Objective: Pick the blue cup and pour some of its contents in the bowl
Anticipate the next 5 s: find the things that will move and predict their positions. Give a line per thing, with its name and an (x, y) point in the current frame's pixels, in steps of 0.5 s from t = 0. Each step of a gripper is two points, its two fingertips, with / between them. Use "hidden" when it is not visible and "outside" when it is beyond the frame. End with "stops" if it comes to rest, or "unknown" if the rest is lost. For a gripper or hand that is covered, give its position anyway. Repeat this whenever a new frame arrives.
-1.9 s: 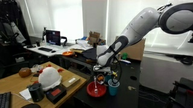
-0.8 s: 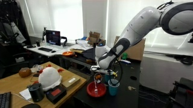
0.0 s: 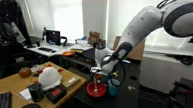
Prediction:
red plastic cup: (98, 77) (98, 77) (99, 76) (99, 76) (100, 75) (101, 76) (100, 76) (99, 76) (98, 77) (99, 84) (96, 87)
small orange pieces: (98, 76) (95, 92) stops
small dark pieces: (99, 79) (99, 91) stops
gripper: (101, 75)/(98, 75) (101, 75)/(98, 74) (101, 75)/(98, 74) (101, 75)/(98, 74) (102, 73)/(99, 72) (103, 74)/(100, 73) (101, 74)/(98, 73) (100, 72)/(97, 71) (100, 73)/(97, 73) (101, 74)/(95, 72) (103, 74)/(94, 72)

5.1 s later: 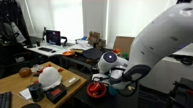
gripper: (103, 74)/(94, 72) (102, 77)/(92, 75) (102, 74)/(93, 72) (102, 77)/(93, 75) (102, 78)/(93, 75) (104, 80)/(95, 78) (102, 82)/(93, 79) (101, 83)/(92, 80) (100, 83)/(91, 80) (97, 83)/(92, 81) (95, 82)/(94, 82)

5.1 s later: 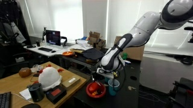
red plastic cup: (94, 87) (94, 85) (93, 83) (93, 82) (93, 85) (93, 84) (93, 84) (94, 83) (94, 85) (92, 83) (90, 80)
gripper: (95, 82)/(94, 82) (94, 80)/(94, 80) (94, 78)/(94, 78) (93, 77)/(93, 77) (94, 81)/(93, 81) (93, 82)/(93, 82) (92, 82)/(92, 82) (94, 78)/(93, 78) (94, 82)/(94, 81) (91, 80)/(91, 80) (90, 77)/(90, 77)

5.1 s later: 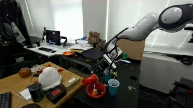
red plastic cup: (90, 80) (92, 77) (91, 74) (91, 70) (93, 70) (95, 69) (93, 70) (91, 71) (89, 74) (88, 73) (88, 67)
gripper: (90, 77)/(90, 77) (91, 75)/(91, 75) (91, 73)/(90, 72) (91, 69)/(91, 69) (93, 68)/(92, 68) (94, 68)/(93, 68) (94, 67)/(93, 67) (91, 69)/(91, 69) (88, 72)/(88, 71) (89, 71)/(89, 71) (88, 66)/(88, 65)

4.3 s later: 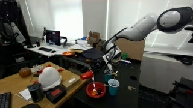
red plastic cup: (87, 75) (88, 70) (89, 64) (90, 59) (99, 53) (104, 52) (108, 57) (111, 62) (116, 60) (121, 59) (125, 65)
gripper: (89, 72)/(88, 72) (88, 69)/(88, 68) (89, 62)/(89, 61) (93, 57)/(93, 57) (102, 51)/(101, 51) (105, 49)/(105, 49) (108, 54)/(107, 54) (112, 59)/(112, 59) (117, 53)/(116, 53) (122, 55)/(122, 55) (125, 62)/(125, 62)

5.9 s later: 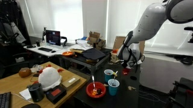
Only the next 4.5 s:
gripper: (125, 67)/(125, 68) (121, 68)/(121, 68) (122, 68)/(121, 68) (121, 68)/(121, 68) (120, 68)/(120, 69) (121, 69)/(119, 69) (123, 68)/(118, 70) (123, 65)/(117, 67) (124, 60)/(117, 61) (124, 57)/(117, 57)

